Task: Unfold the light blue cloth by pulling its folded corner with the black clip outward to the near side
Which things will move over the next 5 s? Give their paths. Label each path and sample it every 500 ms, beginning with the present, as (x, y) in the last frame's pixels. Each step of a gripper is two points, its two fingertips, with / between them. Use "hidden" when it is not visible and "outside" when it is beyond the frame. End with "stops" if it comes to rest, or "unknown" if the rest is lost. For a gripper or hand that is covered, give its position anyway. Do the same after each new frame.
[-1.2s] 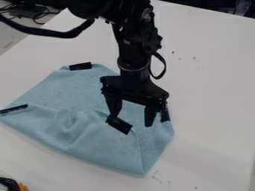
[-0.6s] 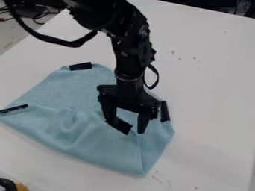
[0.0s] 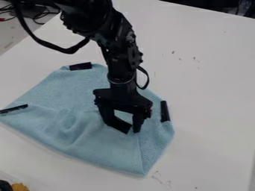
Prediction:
light blue cloth with black clips: (92, 117) (92, 117) (91, 116) (89, 110) (88, 108) (89, 113) (91, 117) (92, 121) (94, 124) stops
black robot gripper: (108, 124)/(136, 132) (111, 125)/(133, 131) (116, 126)/(128, 129) (115, 121)/(123, 122) (114, 112)/(120, 112) (109, 140)/(116, 140) (104, 168)/(111, 167) (100, 190)/(108, 190) outside (69, 190)/(111, 190) (87, 119)/(124, 126)

